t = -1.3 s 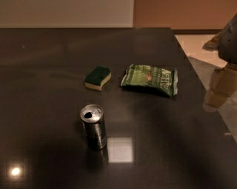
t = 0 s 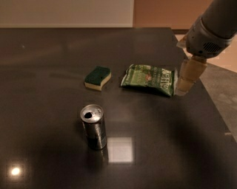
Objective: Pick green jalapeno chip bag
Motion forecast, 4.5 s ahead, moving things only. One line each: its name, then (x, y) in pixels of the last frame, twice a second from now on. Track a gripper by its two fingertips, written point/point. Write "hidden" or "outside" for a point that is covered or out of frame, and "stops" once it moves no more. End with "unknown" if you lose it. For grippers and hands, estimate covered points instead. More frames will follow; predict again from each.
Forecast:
green jalapeno chip bag: (150, 79) (150, 79) (150, 79) (150, 79) (150, 78) (150, 77) (150, 75) (150, 72) (148, 60) (147, 52)
robot gripper: (180, 94)/(178, 45) (171, 92)/(171, 49) (165, 91)/(166, 53) (162, 92)/(165, 57) (160, 91)/(162, 67) (159, 88)/(161, 75) (159, 86)/(160, 79) (159, 82)/(160, 77) (158, 71)/(159, 66) (157, 63)/(158, 58)

